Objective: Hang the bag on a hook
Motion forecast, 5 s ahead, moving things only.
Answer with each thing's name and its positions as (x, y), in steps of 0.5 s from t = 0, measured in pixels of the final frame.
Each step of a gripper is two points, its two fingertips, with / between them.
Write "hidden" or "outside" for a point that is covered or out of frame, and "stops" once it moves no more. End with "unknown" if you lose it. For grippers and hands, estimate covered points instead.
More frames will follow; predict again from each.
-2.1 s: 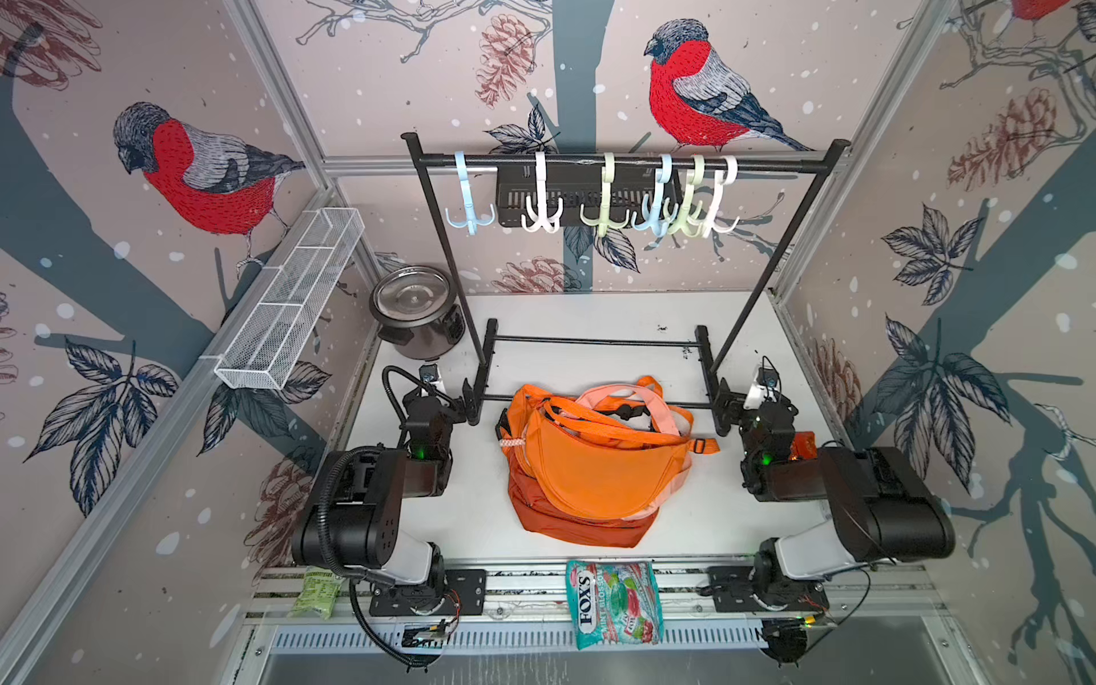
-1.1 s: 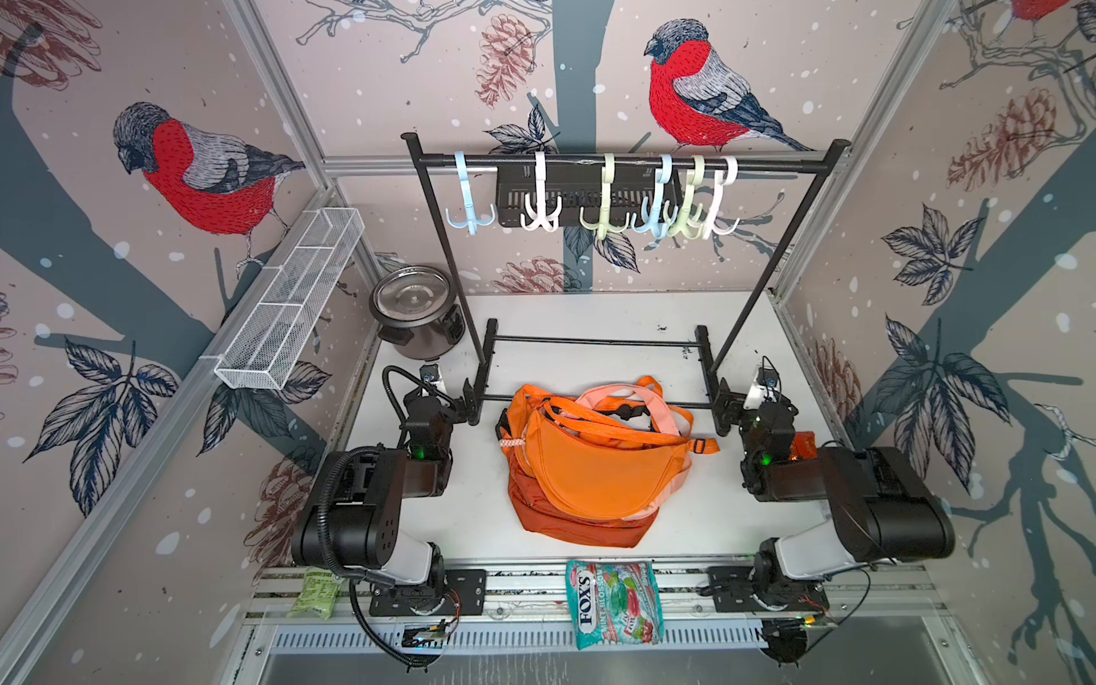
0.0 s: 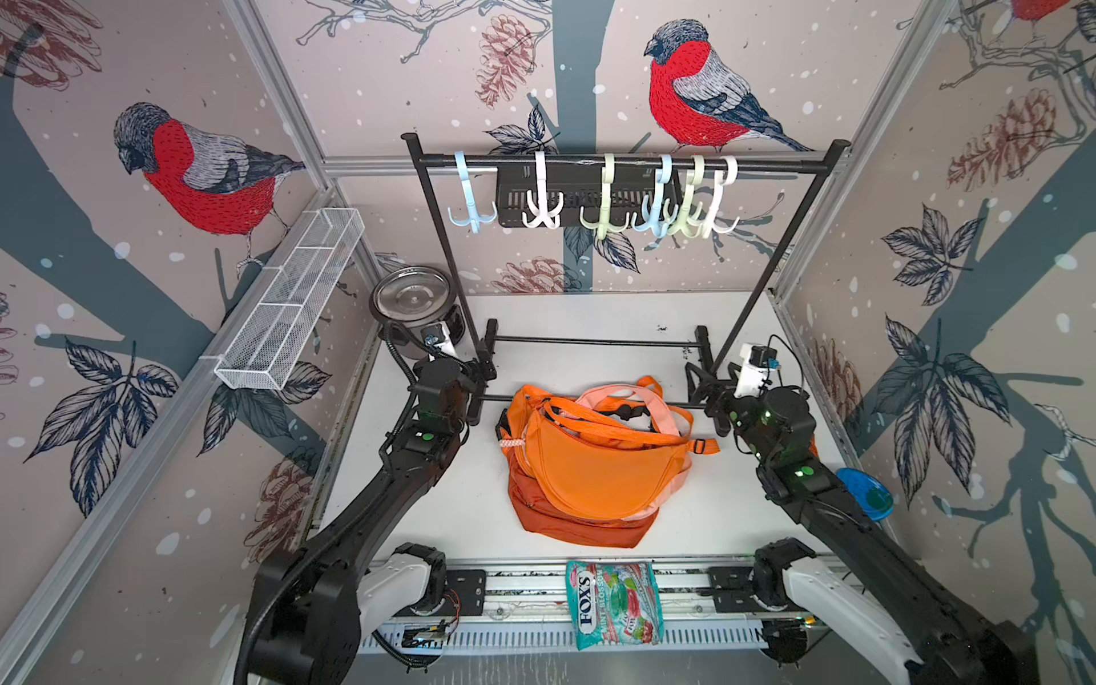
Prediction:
orange crescent bag: (601, 459) (601, 459) (601, 455) (597, 443) (597, 421) (622, 380) (615, 379) (599, 376) (591, 379) (584, 384) (579, 390)
robot's left gripper: (439, 351)/(482, 341) (473, 386)/(511, 378) (481, 406)/(517, 400) (483, 400)/(519, 395) (508, 385)/(536, 383) (586, 386)/(612, 393) (610, 366)/(620, 368) (581, 365)/(583, 366) (562, 363)/(564, 364) (556, 381)/(557, 383) (552, 391)/(553, 393)
robot's right gripper: (688, 365)/(727, 365) (600, 434)/(634, 401) (575, 532)/(595, 480) (587, 507)/(591, 497) (626, 421)/(628, 419) (631, 391)/(633, 390) (602, 403)/(604, 401) (625, 394)/(672, 367) (697, 356)/(736, 352) (664, 370)/(692, 353) (624, 368)/(650, 343)

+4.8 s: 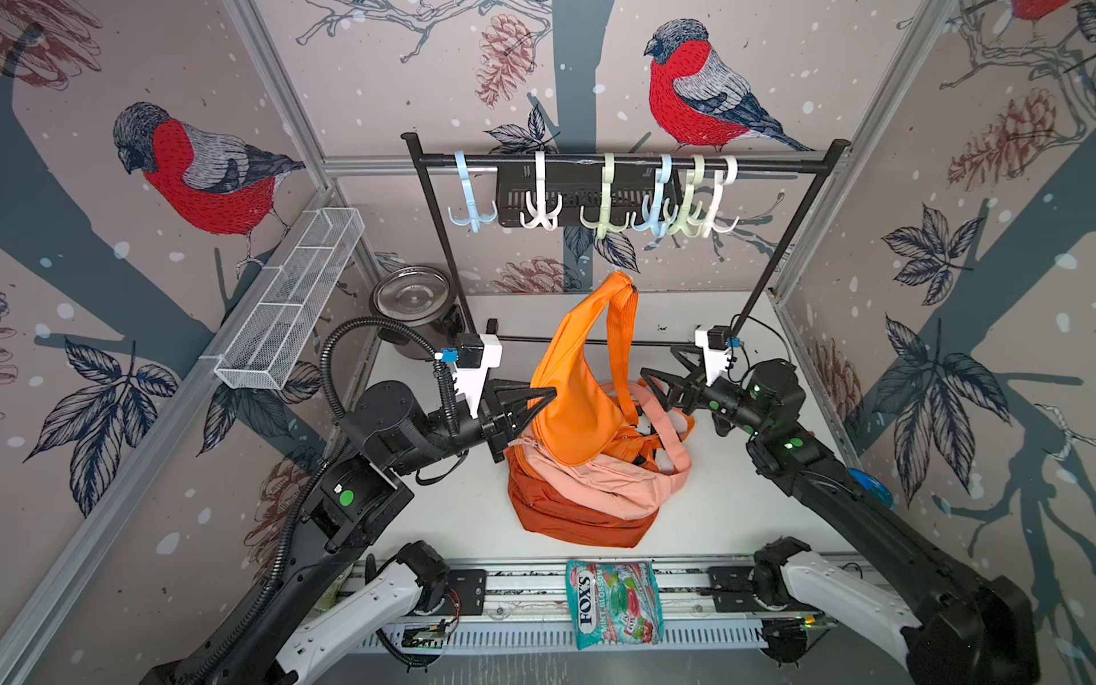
orange crescent bag: (581, 387) (577, 394) (575, 398) (580, 401) (616, 407) (648, 391) (661, 370) (663, 373) (664, 377) (683, 377) (703, 367)
robot's left gripper: (554, 388)/(555, 390) (550, 396)/(551, 399) (545, 403)/(547, 406) (537, 409)/(539, 411) (571, 421)/(573, 424) (613, 416)/(614, 419) (632, 402)/(634, 405) (642, 397)/(643, 399) (640, 397)/(641, 399) (657, 399)/(659, 401) (687, 394)/(689, 396)
robot's right gripper: (642, 370)/(670, 349) (606, 369)/(630, 341) (615, 351)/(616, 349) (674, 330)/(675, 329) (751, 304)/(753, 304) (776, 247)/(778, 247) (759, 210)/(761, 210) (733, 217)/(735, 217) (722, 235)/(724, 235) (733, 254)/(769, 255) (768, 269)/(819, 280)

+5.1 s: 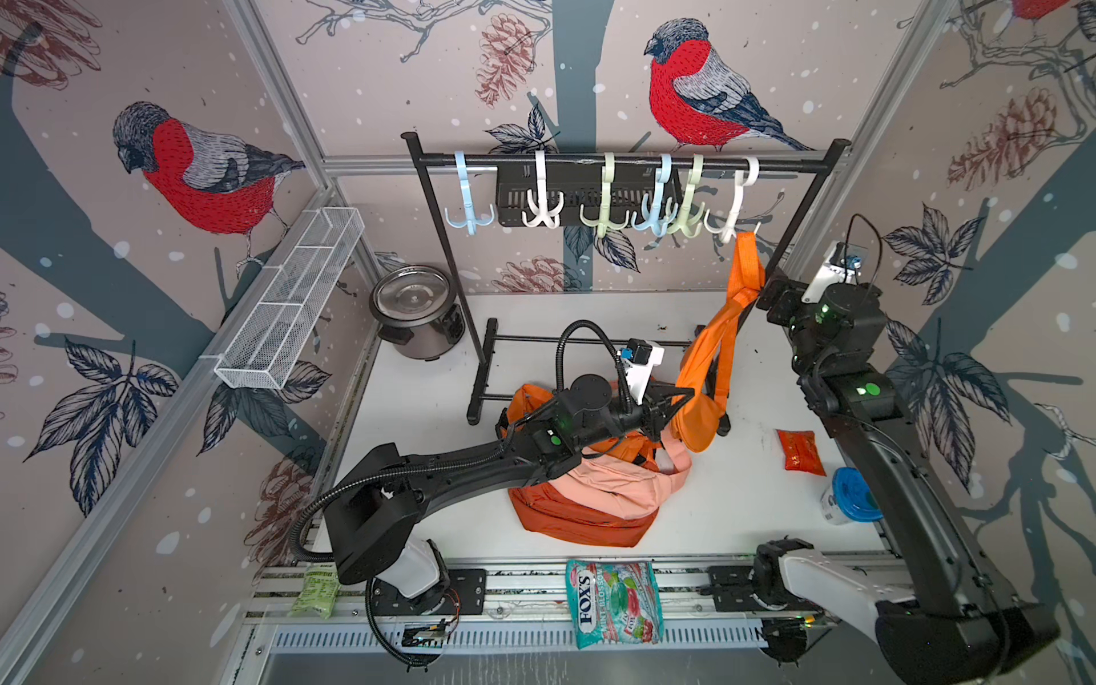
orange crescent bag: (707, 365) (711, 353) (711, 347) (711, 342) (703, 333) (687, 313) (714, 334) (711, 337) (699, 327) stops
robot's left gripper: (692, 390)/(694, 392) (694, 370)/(696, 371) (701, 367)/(702, 368) (699, 369)/(720, 384) (675, 366)/(700, 388) (599, 362)/(629, 383) (528, 389)/(561, 399) (500, 397)/(533, 399) (497, 394)/(530, 396) (489, 387)/(523, 390) (508, 384)/(544, 393)
robot's right gripper: (777, 271)/(831, 285) (763, 276)/(820, 283) (789, 284)/(846, 297) (775, 303)/(826, 314) (741, 321)/(791, 320) (689, 343)/(735, 326) (614, 408)/(646, 371) (582, 489)/(600, 448) (578, 509)/(591, 477) (588, 481)/(590, 478) (602, 459)/(602, 458)

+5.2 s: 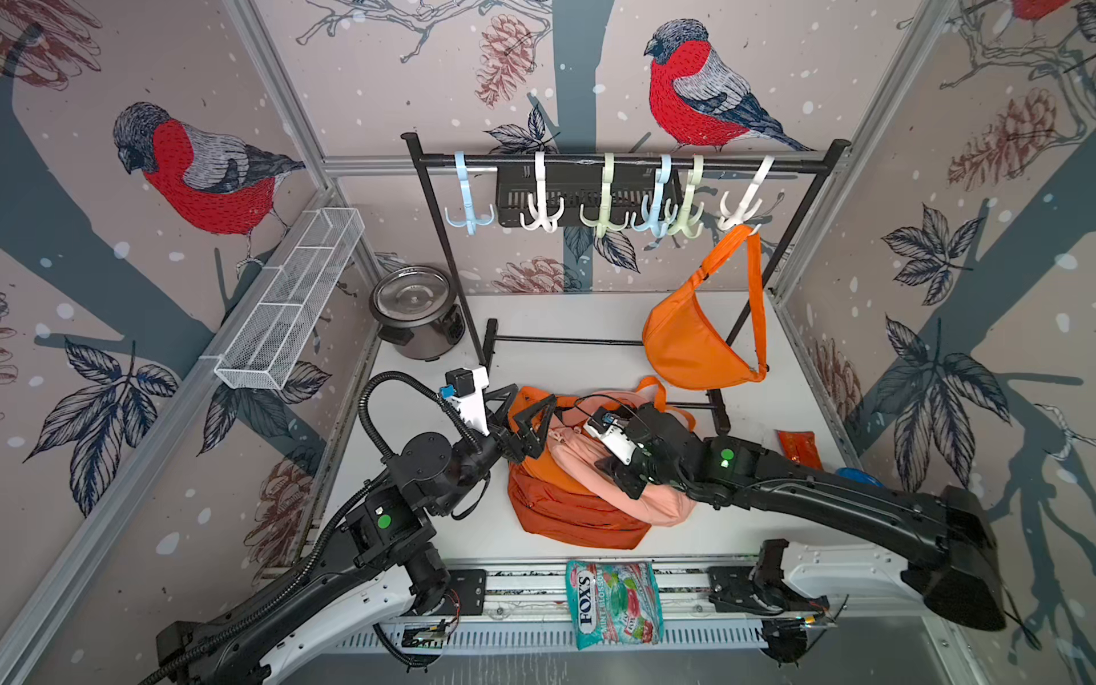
pink sling bag: (623, 462) (623, 454) (630, 415) (631, 402) (628, 400) (616, 404) (605, 408) (601, 414) (594, 420) stops
robot's left gripper: (518, 386)/(554, 397) (515, 389)/(550, 399) (535, 393)/(570, 405) (592, 391)/(622, 404) (624, 384)/(637, 388) (591, 366)/(592, 366) (596, 378)/(596, 379) (592, 388)/(593, 389) (587, 396)/(587, 396) stops
robot's right gripper: (596, 467)/(606, 451) (596, 494)/(603, 480) (623, 424)/(625, 422) (629, 402)/(631, 401) (609, 417)/(613, 413) (668, 380)/(706, 362) (654, 396)/(683, 389) (625, 421)/(648, 413) (626, 415)/(629, 414) (620, 419)/(641, 411) (626, 417)/(627, 416)

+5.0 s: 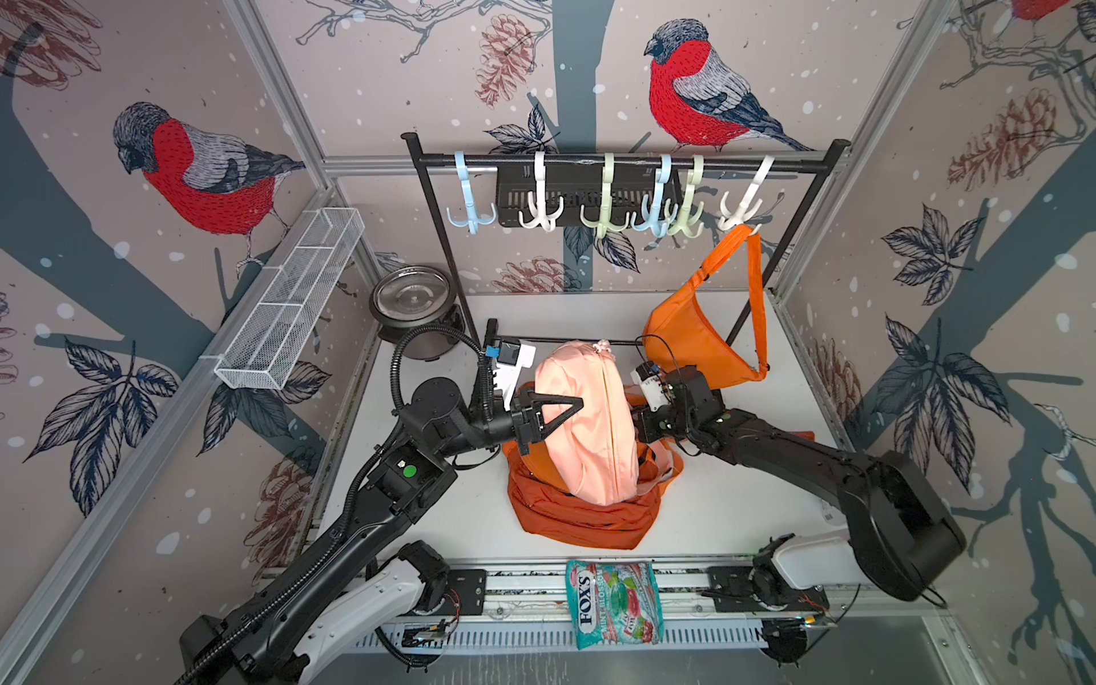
pink sling bag: (589, 423) (597, 421) (624, 385) (641, 365) (641, 364) (650, 362) (671, 370) (664, 338) (672, 317) (672, 315) (661, 324)
green plastic hook: (687, 204) (687, 204) (687, 204) (685, 203) (683, 201) (695, 200) (719, 203) (713, 197) stops
robot's left gripper: (581, 401)/(582, 402) (577, 428)/(577, 429) (609, 432)/(609, 434) (624, 409)/(625, 411) (628, 411)/(629, 413) (629, 403)/(632, 409) (627, 385)/(645, 405) (593, 370)/(621, 391) (556, 375)/(587, 387) (543, 384)/(572, 396) (523, 385)/(547, 391)
robot's right gripper: (626, 417)/(627, 416) (671, 344)/(673, 344) (723, 252)/(725, 252) (718, 215)/(720, 215) (699, 244)/(700, 244) (717, 256)/(722, 255) (740, 263)/(747, 263) (731, 276)/(753, 274) (702, 304)/(744, 298) (646, 372)/(685, 347) (612, 436)/(641, 400)

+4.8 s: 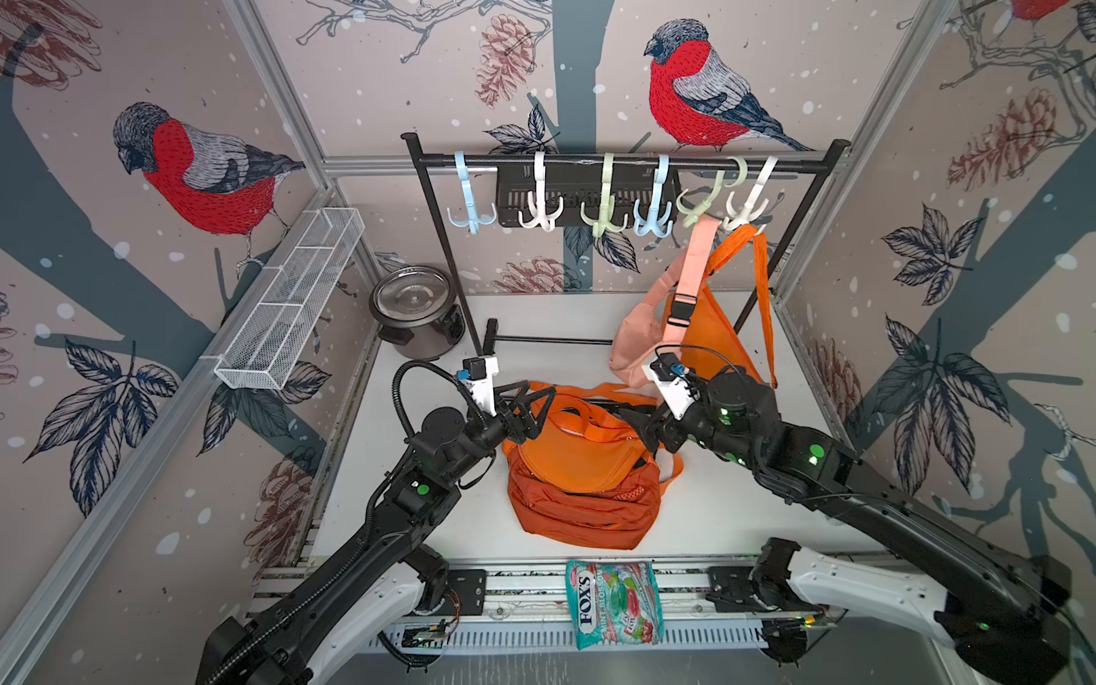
orange sling bag: (594, 438) (594, 438) (594, 438) (589, 434) (585, 429) (593, 419) (595, 409) (593, 400) (597, 390) (596, 390) (588, 395)
robot's left gripper: (529, 383)/(553, 389) (516, 390)/(541, 395) (506, 392)/(533, 394) (496, 391)/(523, 394) (489, 398)/(517, 398) (488, 399)/(516, 400) (497, 397)/(524, 400) (559, 404)/(580, 409) (584, 397)/(595, 398) (578, 395)/(580, 395) (563, 408)/(565, 410)
robot's right gripper: (622, 411)/(654, 377) (602, 461)/(628, 423) (580, 511)/(597, 471) (571, 512)/(586, 475) (554, 480)/(572, 451) (554, 476)/(563, 463) (578, 433)/(580, 431) (590, 408)/(593, 405) (577, 416)/(580, 413) (605, 405)/(633, 380) (652, 373)/(686, 358)

